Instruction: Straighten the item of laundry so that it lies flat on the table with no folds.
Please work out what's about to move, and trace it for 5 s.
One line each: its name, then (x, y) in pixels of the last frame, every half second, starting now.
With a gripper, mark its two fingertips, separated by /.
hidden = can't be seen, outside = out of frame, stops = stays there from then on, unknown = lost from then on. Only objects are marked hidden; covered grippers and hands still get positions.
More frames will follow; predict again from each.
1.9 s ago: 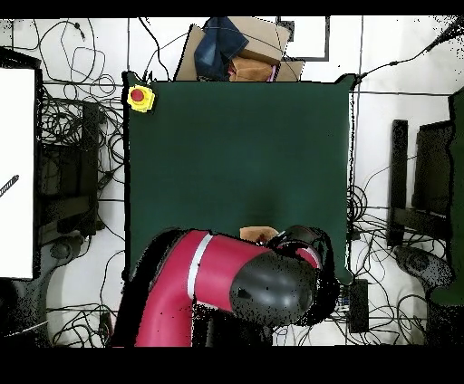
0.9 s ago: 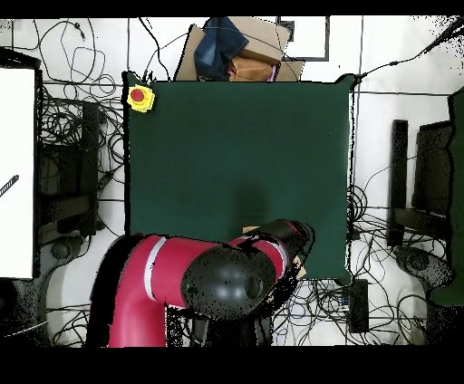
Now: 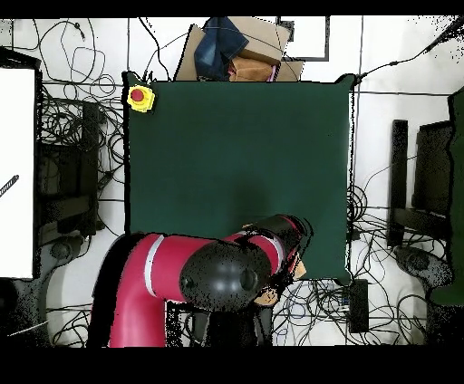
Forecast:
tan towel: (272, 259) (272, 259) (272, 258) (272, 257) (271, 257) (269, 253) (267, 243) (266, 234) (263, 228) (256, 223) (249, 221)
gripper: (269, 232)/(269, 232) (270, 231)/(270, 231) (270, 230)/(270, 230) (270, 230)/(270, 230) (269, 229)/(269, 229) (264, 222)/(264, 222) (258, 207)/(258, 207) (257, 198)/(257, 198) (259, 190)/(259, 190) (242, 183)/(242, 183) (228, 184)/(228, 184)

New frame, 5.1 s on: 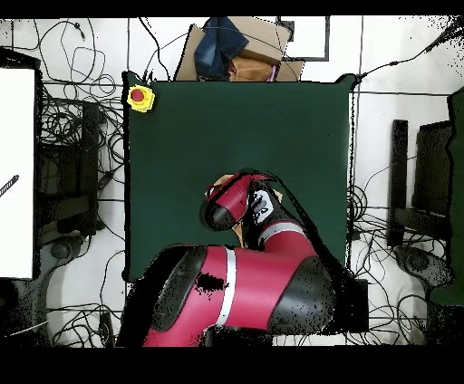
gripper: (229, 184)/(229, 184) (232, 184)/(232, 184) (228, 186)/(228, 186) (219, 189)/(219, 189) (220, 189)/(220, 189) (218, 189)/(229, 190) (221, 189)/(232, 191) (250, 203)/(262, 208) (267, 209)/(279, 213) (254, 209)/(266, 212) (246, 205)/(258, 207)

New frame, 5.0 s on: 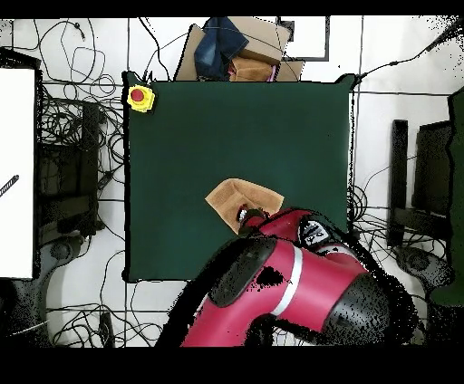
gripper: (247, 205)/(258, 207) (247, 204)/(258, 206) (256, 207)/(267, 211) (266, 212)/(277, 214) (254, 211)/(265, 211) (253, 211)/(264, 212) (255, 210)/(265, 212) (255, 210)/(265, 212) (258, 208)/(268, 209) (252, 205)/(262, 207) (251, 206)/(262, 207)

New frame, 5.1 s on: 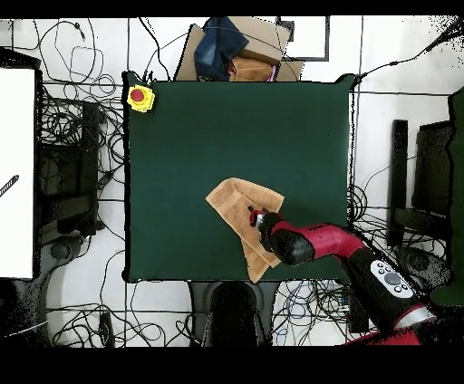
gripper: (252, 206)/(262, 207) (257, 201)/(268, 201) (260, 200)/(271, 201) (257, 201)/(266, 202) (253, 206)/(263, 205) (256, 205)/(266, 205) (269, 203)/(279, 202) (266, 202)/(276, 202) (264, 201)/(274, 201) (266, 202)/(275, 202) (275, 202)/(284, 201)

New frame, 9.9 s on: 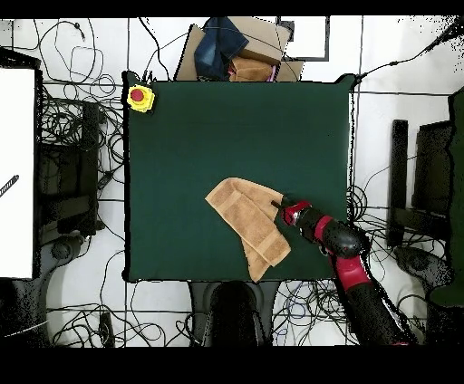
gripper: (274, 201)/(282, 197) (274, 200)/(282, 197) (275, 200)/(282, 197) (277, 199)/(282, 198) (268, 212)/(272, 210) (261, 217)/(265, 216) (258, 218)/(264, 216) (256, 217)/(264, 216) (256, 216)/(264, 214) (253, 208)/(261, 206) (249, 198)/(257, 196)

